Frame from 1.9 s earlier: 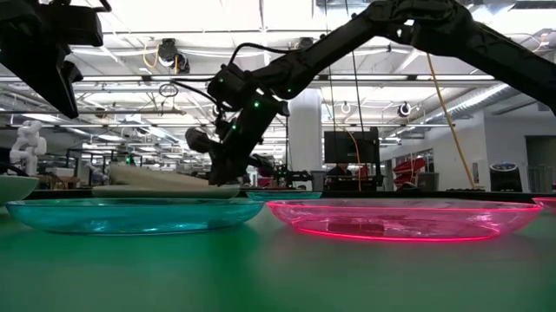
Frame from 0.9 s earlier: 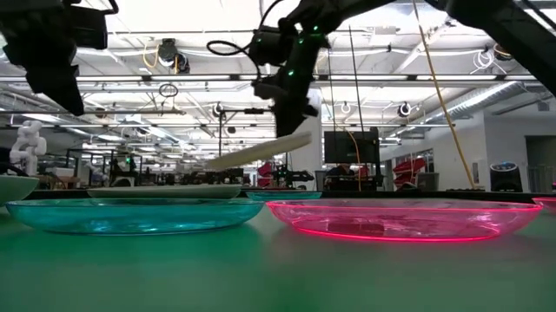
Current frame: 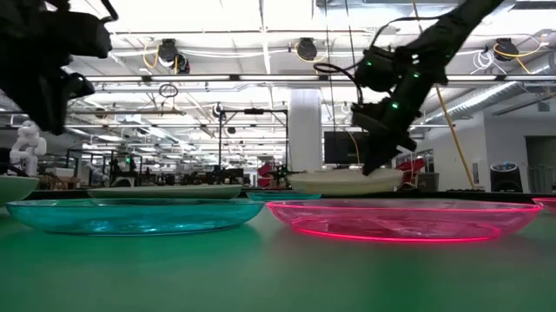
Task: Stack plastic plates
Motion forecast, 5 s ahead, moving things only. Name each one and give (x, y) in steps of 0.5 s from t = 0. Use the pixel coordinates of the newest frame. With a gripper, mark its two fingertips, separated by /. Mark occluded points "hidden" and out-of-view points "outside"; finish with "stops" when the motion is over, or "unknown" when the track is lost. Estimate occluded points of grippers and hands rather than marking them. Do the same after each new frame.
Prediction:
cream plastic plate: (345, 182) (360, 190) (361, 197) stops
pale green deep plate: (10, 190) (10, 190) (10, 190) (10, 190) (10, 190) (34, 162) (57, 134) (80, 107) (115, 134) (151, 162) (172, 181)
robot's left gripper: (57, 134)/(46, 130) (9, 163)/outside (10, 174)/outside (46, 174)/(18, 173) (49, 192)/(18, 191) (28, 191)/(27, 191) (59, 138)/(58, 138) (149, 100)/(149, 100) (178, 133)/(178, 132) (165, 167)/(165, 166) (164, 170)/(164, 169)
robot's right gripper: (362, 176)/(362, 176) (371, 183)/(372, 183) (370, 183)/(376, 184) (368, 182)/(376, 183) (354, 173)/(361, 174) (353, 172)/(361, 174) (342, 162)/(349, 164) (340, 133)/(346, 136) stops

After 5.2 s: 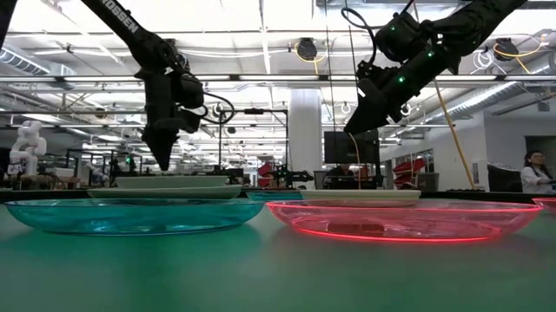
cream plastic plate: (361, 197) (361, 197) (361, 197) (361, 197) (361, 197) (361, 197) (361, 197) (365, 190) (365, 183) (341, 169) (295, 137)
robot's left gripper: (165, 170)/(165, 169) (211, 123)/(211, 123) (208, 76)/(208, 75) (183, 45)/(183, 44) (172, 51)/(172, 51) stops
robot's right gripper: (342, 131)/(348, 134) (340, 128)/(348, 133) (341, 130)/(351, 141) (323, 92)/(334, 108) (376, 128)/(393, 133) (404, 181)/(422, 179) (392, 191)/(409, 190) (399, 193)/(407, 192) (404, 208)/(412, 208) (395, 191)/(396, 191) (332, 148)/(333, 148)

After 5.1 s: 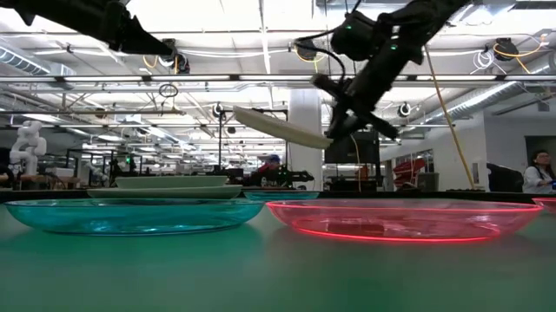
cream plastic plate: (282, 128) (234, 137) (196, 146) (186, 162) (177, 176) hidden hidden hidden hidden hidden hidden
robot's left gripper: (172, 52)/(172, 52) (173, 47)/(173, 46) (174, 39)/(174, 38) (161, 16)/(161, 16) (158, 10)/(158, 9) (158, 15)/(158, 14) (157, 25)/(157, 24) stops
robot's right gripper: (321, 146)/(321, 146) (273, 147)/(273, 148) (236, 156)/(236, 157) (219, 168)/(219, 168) (214, 166)/(220, 169) (227, 154)/(234, 157) (267, 168)/(269, 167) (271, 193)/(273, 191) (279, 206)/(281, 203) (300, 204)/(299, 202) (292, 196)/(292, 196)

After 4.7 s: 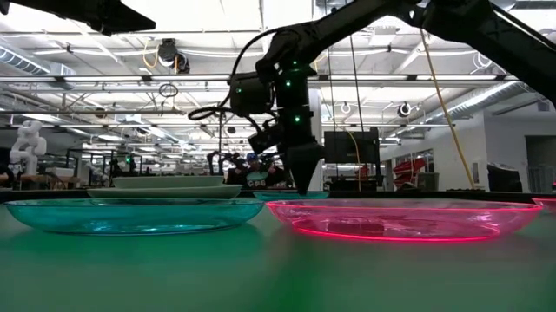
translucent teal plate: (291, 196) (289, 189) (290, 193) (290, 195) (288, 193) (285, 192) (282, 182) (268, 162) (221, 144) (200, 134) (189, 142)
robot's right gripper: (304, 197)/(303, 195) (291, 198)/(291, 198) (293, 198)/(293, 198) (291, 197)/(291, 193) (276, 196)/(278, 192) (276, 205)/(278, 201) (287, 197)/(287, 197) (266, 160)/(266, 160) (217, 138)/(217, 138) (198, 125)/(198, 125) (184, 120)/(184, 120)

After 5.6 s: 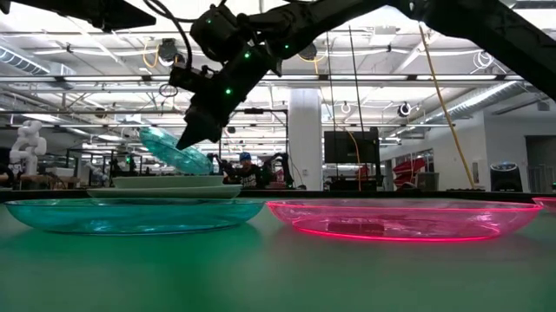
translucent teal plate: (175, 151) (169, 174) hidden hidden hidden hidden hidden hidden hidden hidden hidden
robot's left gripper: (157, 24)/(157, 23) (157, 25)/(157, 24) (159, 34)/(159, 33) (182, 79)/(182, 78) (181, 54)/(181, 51) (192, 34)/(191, 30) (193, 35)/(191, 32) (192, 36)/(191, 33) stops
robot's right gripper: (177, 147)/(177, 147) (176, 148)/(178, 146) (252, 141)/(254, 139) (325, 80)/(324, 81) (339, 108)/(337, 111) (344, 161)/(341, 167) (355, 212)/(353, 212) (357, 226)/(355, 224) (351, 185)/(351, 185) (400, 160)/(396, 167) (411, 198)/(409, 207)

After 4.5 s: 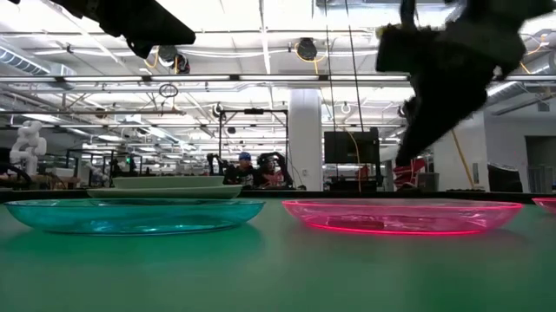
translucent pink plate: (402, 216) (402, 216) (402, 216) (390, 196) (369, 161) (348, 127) (320, 105) (291, 86) (285, 85) stops
robot's left gripper: (193, 39)/(192, 36) (195, 38)/(193, 36) (198, 42)/(197, 40) (198, 42)/(197, 40) (198, 42)/(197, 40) (206, 39)/(206, 37) (210, 48)/(208, 35) (236, 68)/(239, 54) (237, 81)/(244, 68) (237, 80)/(243, 70) (238, 79)/(241, 73)
robot's right gripper: (400, 160)/(396, 167) (411, 198)/(409, 207) (394, 208)/(393, 217) (390, 212)/(390, 216) (377, 199)/(377, 199) (350, 114)/(350, 114) (333, 59)/(333, 59) (315, 50)/(315, 50) (304, 44)/(304, 44) (308, 50)/(308, 50) (308, 50)/(308, 50)

